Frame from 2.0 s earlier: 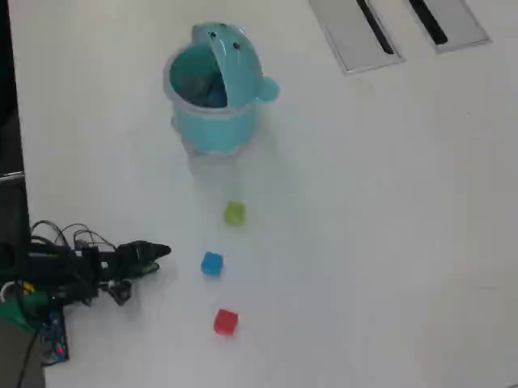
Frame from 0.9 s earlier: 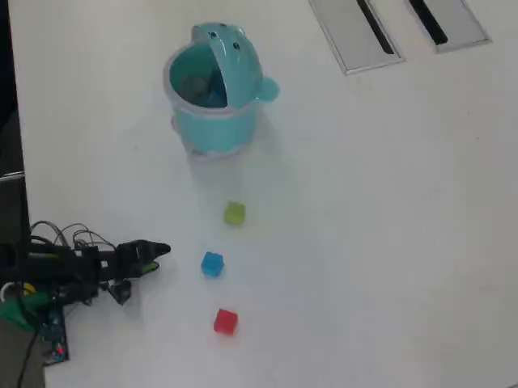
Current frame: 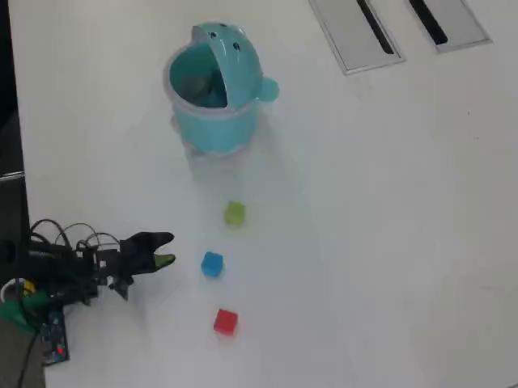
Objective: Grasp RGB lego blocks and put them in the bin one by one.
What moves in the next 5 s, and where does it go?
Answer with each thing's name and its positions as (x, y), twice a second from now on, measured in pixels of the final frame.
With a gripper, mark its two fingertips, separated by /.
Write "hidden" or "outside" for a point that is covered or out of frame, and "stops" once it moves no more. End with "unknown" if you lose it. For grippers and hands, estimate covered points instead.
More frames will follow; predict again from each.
gripper: (175, 237)/(174, 252) (176, 241)/(176, 263) (177, 250)/(174, 273) (177, 261)/(172, 283) (178, 267)/(171, 289) (182, 277)/(176, 297) (208, 289)/(201, 309) (220, 299)/(214, 319) (229, 308)/(222, 328) (233, 315)/(227, 333) (236, 319)/(232, 332)

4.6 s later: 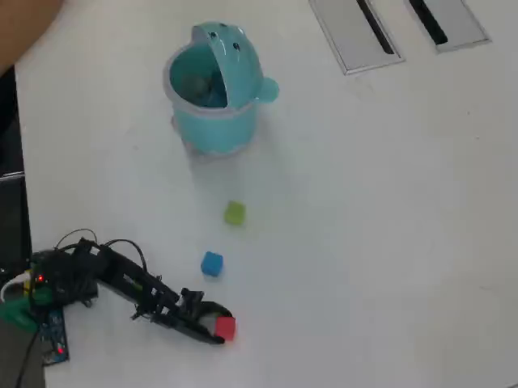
red block: (225, 327) (219, 312) (214, 297) (193, 263) (184, 234) (179, 200) (178, 160) (177, 120) (175, 83) (173, 66) hidden
gripper: (233, 319)/(229, 334) (236, 318)/(232, 331) (223, 289)/(220, 303) (200, 249)/(199, 263) (189, 226)/(191, 240) (177, 187)/(183, 200) (163, 155)/(172, 165) (168, 118)/(179, 127) (172, 70)/(184, 77) (175, 52)/(187, 57) (168, 53)/(184, 58)

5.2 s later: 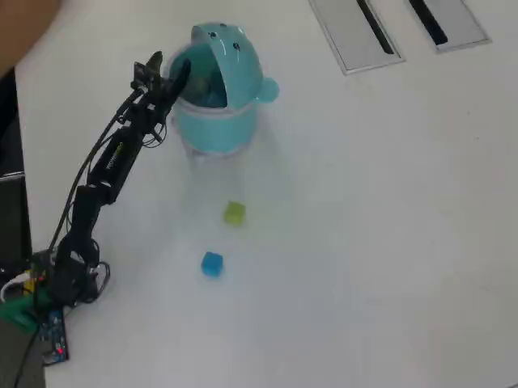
gripper: (165, 49)/(183, 55) (185, 67)/(202, 76) (168, 71)/(187, 82) (162, 89)/(175, 110) (168, 118)/(181, 137) (172, 133)/(187, 146) (194, 160)/(207, 173) (210, 177)/(221, 191) (224, 197)/(234, 211) (227, 202)/(237, 215) (235, 207)/(242, 216)

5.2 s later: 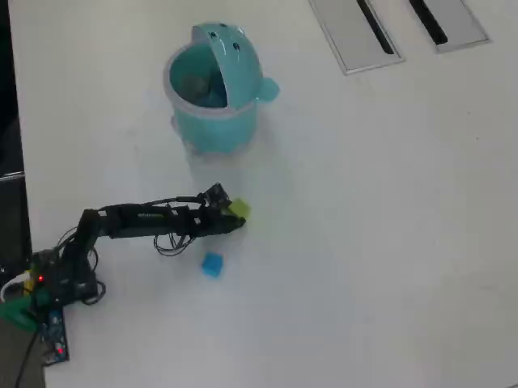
green block: (238, 210) (234, 180) (209, 138) (184, 95) (169, 70) hidden hidden hidden hidden hidden hidden
gripper: (236, 205)/(242, 214) (233, 175)/(239, 186) (204, 134)/(214, 144) (161, 72)/(174, 80) (173, 59)/(186, 65) (182, 67)/(196, 75) (196, 89)/(210, 98) (221, 130)/(233, 143) (230, 178)/(239, 193) (225, 223)/(233, 236) (208, 238)/(216, 251)

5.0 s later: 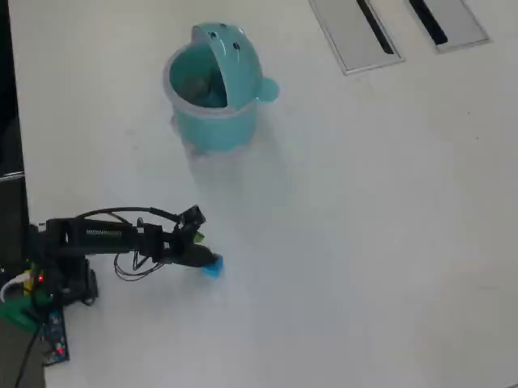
blue block: (212, 264) (212, 264) (211, 264) (212, 263) (217, 243) (205, 187) (184, 130) (180, 97) (185, 87) hidden hidden
gripper: (208, 238)/(216, 251) (210, 251)/(218, 265) (211, 253)/(219, 267) (211, 254)/(218, 268) (217, 233)/(223, 247) (206, 173)/(215, 188) (162, 101)/(178, 113) (160, 70)/(177, 77) (179, 72)/(195, 79) (182, 82)/(199, 89) (183, 86)/(199, 93)

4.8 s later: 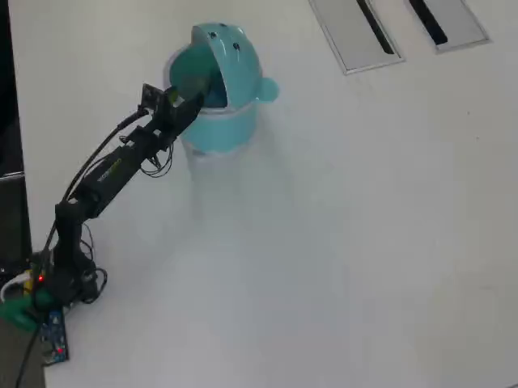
gripper: (180, 84)/(196, 90) (190, 105)/(205, 114) (194, 123)/(208, 137) (190, 146)/(202, 165) (180, 171)/(190, 190) (176, 184)/(184, 203) (171, 207)/(176, 225) (167, 217)/(171, 234) (173, 235)/(170, 250) (169, 248)/(160, 263) (168, 249)/(159, 263)

